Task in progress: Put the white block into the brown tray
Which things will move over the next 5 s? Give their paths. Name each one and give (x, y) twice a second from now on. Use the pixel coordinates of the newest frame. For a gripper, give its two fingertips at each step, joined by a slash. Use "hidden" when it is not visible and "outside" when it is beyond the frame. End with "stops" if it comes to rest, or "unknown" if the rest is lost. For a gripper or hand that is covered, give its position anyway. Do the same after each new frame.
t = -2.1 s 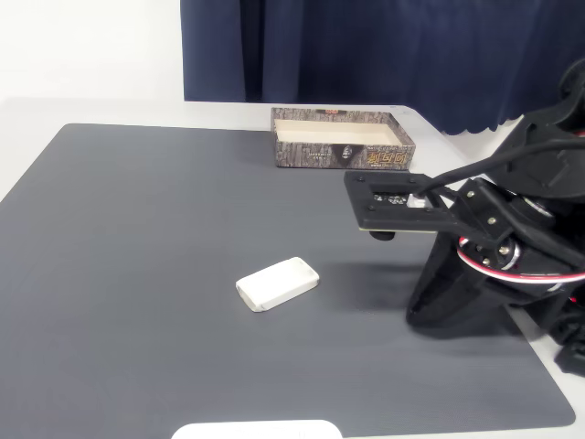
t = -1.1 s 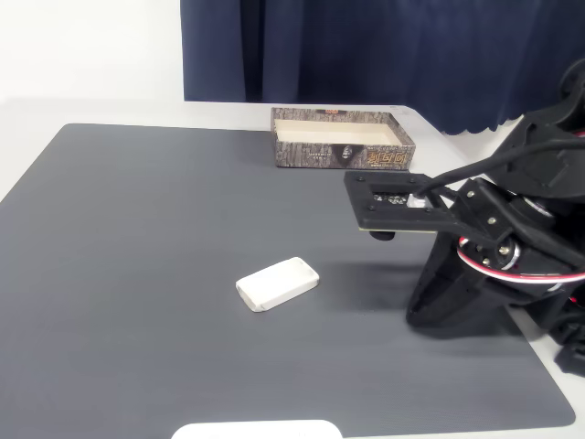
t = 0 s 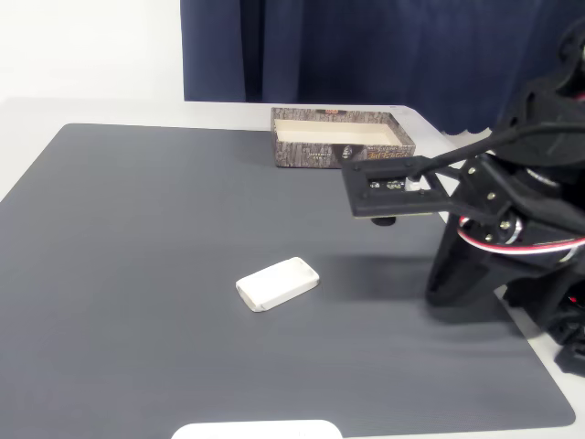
gripper: (442, 299)/(442, 299) (401, 268)/(401, 268) (353, 251)/(353, 251) (327, 247)/(327, 247) (305, 252)/(305, 252) (296, 256)/(296, 256) (289, 255)/(289, 255) (286, 254)/(292, 262) (281, 248)/(301, 278) (263, 232)/(285, 263) (252, 239)/(276, 270)

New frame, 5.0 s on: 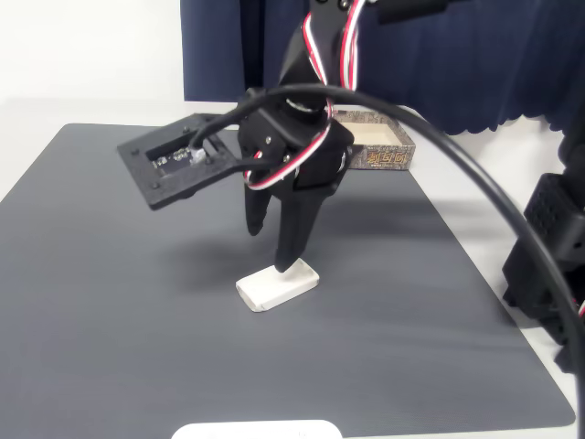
gripper: (253, 237)/(276, 268) (248, 251)/(273, 281) (250, 256)/(276, 282) (261, 258)/(301, 293) (261, 257)/(303, 294) (261, 258)/(303, 295) (257, 263)/(295, 300) (263, 274)/(300, 309) (263, 277)/(299, 311) (263, 280)/(287, 302) (263, 280)/(284, 299)

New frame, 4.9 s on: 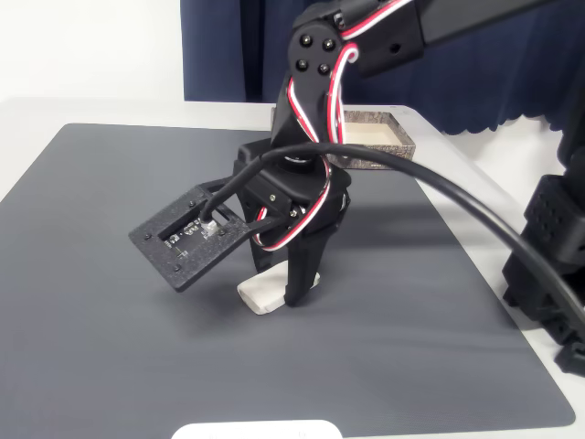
white block: (278, 285) (277, 282) (259, 242) (253, 195) (256, 143) (293, 101) (325, 85) (332, 98) (339, 110) (342, 120) (336, 127)
gripper: (263, 280)/(284, 300) (263, 276)/(281, 295) (244, 229)/(257, 250) (242, 209)/(252, 228) (248, 133)/(254, 152) (294, 86)/(293, 100) (332, 76)/(329, 86) (342, 99)/(340, 107) (343, 115)/(341, 123) (338, 111)/(343, 120) (332, 122)/(335, 131)

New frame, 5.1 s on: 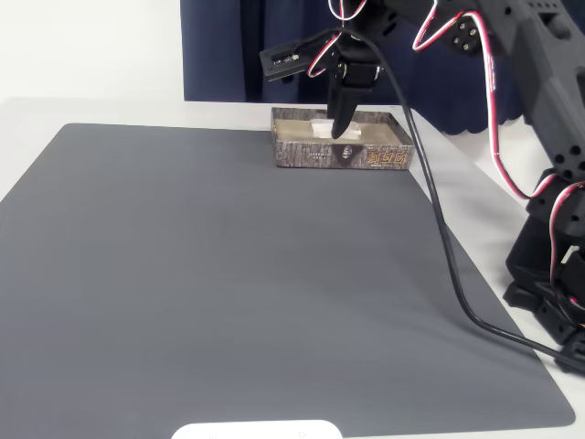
white block: (335, 129) (334, 137) (327, 141) stops
gripper: (332, 123)/(335, 132) (332, 132)/(335, 142) (327, 129)/(332, 147) (316, 99)/(316, 103) (319, 87)/(319, 87) (324, 180)/(324, 180) (397, 276)/(397, 276) (399, 293)/(399, 293) (396, 306)/(396, 306) (420, 312)/(420, 312) (419, 313)/(422, 319)

